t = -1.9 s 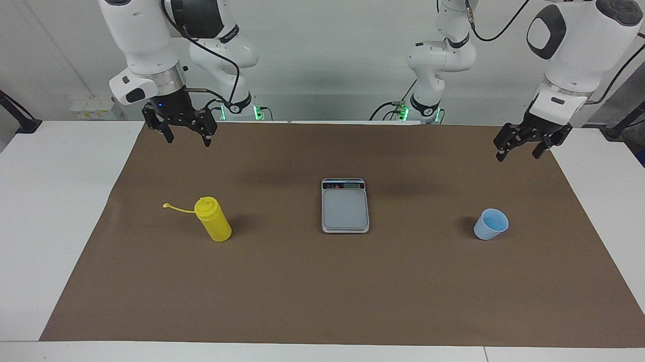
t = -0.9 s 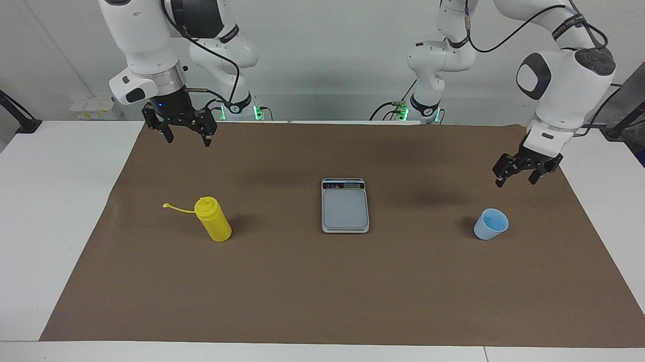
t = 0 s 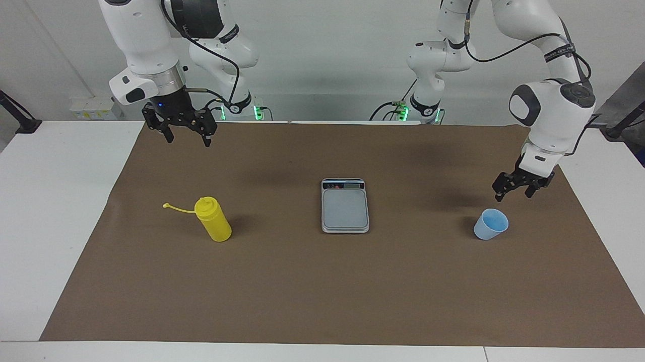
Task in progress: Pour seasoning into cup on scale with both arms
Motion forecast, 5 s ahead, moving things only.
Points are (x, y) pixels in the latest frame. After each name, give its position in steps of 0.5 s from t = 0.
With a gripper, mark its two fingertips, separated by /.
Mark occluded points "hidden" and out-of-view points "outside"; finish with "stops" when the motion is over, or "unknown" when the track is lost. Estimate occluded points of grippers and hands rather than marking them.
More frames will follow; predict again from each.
blue plastic cup: (491, 224) (491, 224) (491, 224) (491, 224) (491, 224) (491, 224) (491, 224) (489, 224) (486, 224) (481, 224) (432, 216)
robot's left gripper: (500, 201)/(527, 197) (498, 206)/(525, 202) (496, 215)/(523, 210) (495, 219)/(520, 214) (493, 220)/(516, 214) (493, 221)/(509, 217) (496, 221)/(504, 218) (495, 221)/(498, 220) (496, 222)/(497, 221) (477, 221)/(478, 220) (427, 210)/(428, 210)

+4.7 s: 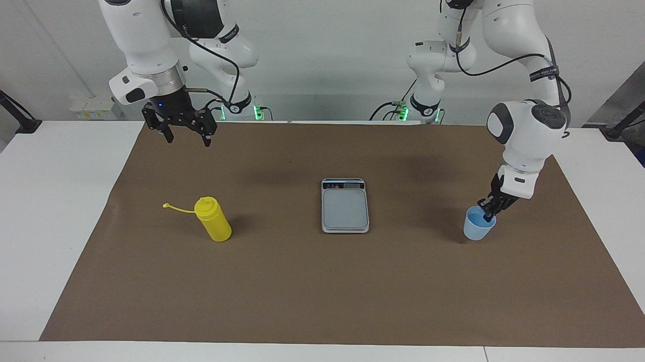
blue plastic cup: (479, 223) (411, 212) (377, 201) (357, 195) (351, 192) (350, 197) stops
robot's left gripper: (459, 219)/(460, 219) (415, 207)/(416, 206) (381, 197)/(382, 196) (366, 191)/(367, 191) (358, 188)/(359, 188) (358, 196)/(359, 195) (358, 198)/(359, 197) (354, 206)/(365, 200) (366, 206)/(378, 198) (395, 194)/(409, 185) (474, 166)/(492, 160)
robot's right gripper: (172, 140)/(207, 144) (172, 140)/(207, 144) (171, 140)/(206, 144) (169, 140)/(203, 144) (169, 140)/(203, 144) (169, 140)/(203, 144) (167, 140)/(202, 144) (165, 141)/(200, 144) (154, 156)/(189, 150) (150, 171)/(182, 157) (155, 190)/(181, 169)

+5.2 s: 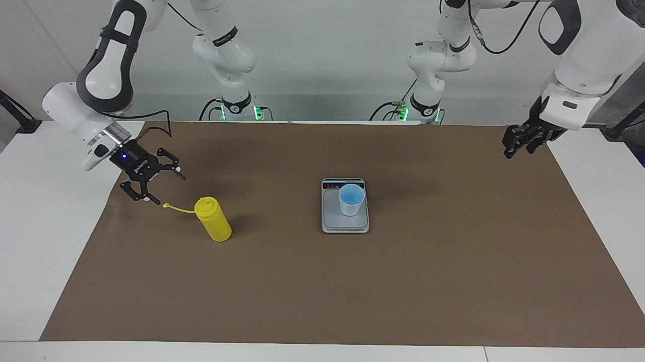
yellow squeeze bottle: (213, 219) (213, 219) (213, 219) (213, 219) (213, 219) (212, 221) (216, 222) (240, 220) (258, 219) (287, 214) (294, 212)
robot's left gripper: (503, 156)/(524, 151) (515, 165)/(536, 161) (499, 164)/(521, 161) (502, 156)/(531, 152) stops
robot's right gripper: (159, 200)/(183, 178) (171, 212)/(194, 189) (190, 227)/(210, 204) (202, 232)/(221, 208) (208, 234)/(228, 211) (213, 232)/(226, 217) (214, 234)/(225, 222) (242, 233)/(253, 222) (274, 229)/(285, 219) (285, 227)/(295, 216) (292, 224)/(301, 214)

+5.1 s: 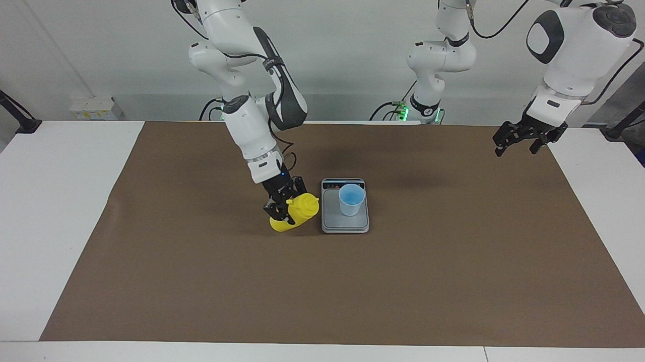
yellow squeeze bottle: (295, 212) (289, 211) (291, 211) (296, 210) (301, 209) (303, 205) (306, 201) (306, 197) (306, 196) (305, 190) (296, 186)
robot's right gripper: (292, 224)/(301, 214) (285, 222)/(292, 214) (287, 223)/(293, 216) (296, 219)/(300, 214) (299, 217)/(300, 214) (299, 214)/(299, 212) (304, 207)/(303, 207) (302, 205)/(302, 205) (303, 204)/(304, 205) (302, 199)/(306, 199) (292, 195)/(298, 191)

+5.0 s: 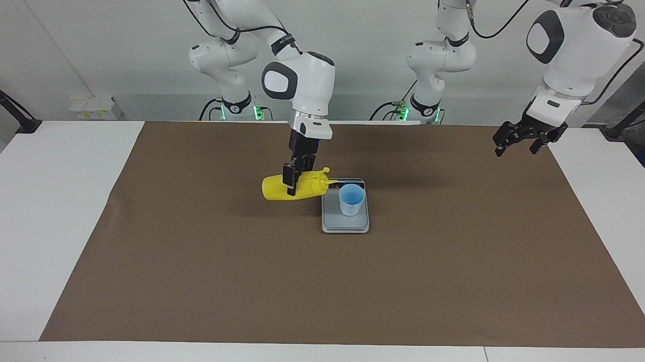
yellow squeeze bottle: (295, 186) (286, 189) (258, 196) (232, 207) (227, 210) (221, 216) (210, 218) (206, 220) stops
robot's right gripper: (291, 196)/(298, 191) (276, 201)/(284, 194) (255, 209)/(264, 200) (232, 219)/(241, 208) (225, 226)/(235, 216) (215, 229)/(224, 219) (208, 232)/(222, 216) (191, 230)/(209, 210) (164, 222)/(185, 201) (136, 207)/(161, 187) (143, 191)/(172, 172)

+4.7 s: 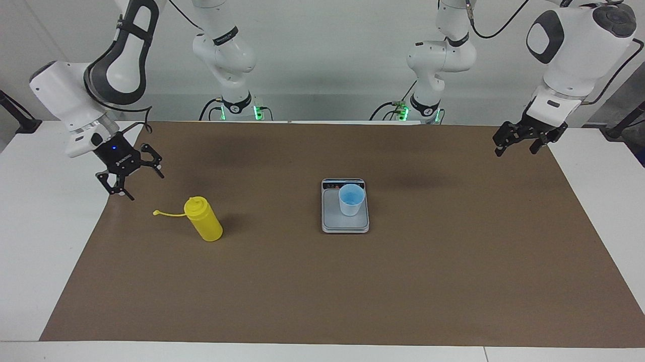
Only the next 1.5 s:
robot's right gripper: (133, 199)/(160, 179) (148, 182)/(180, 165) (162, 154)/(198, 148) (160, 136)/(196, 140)

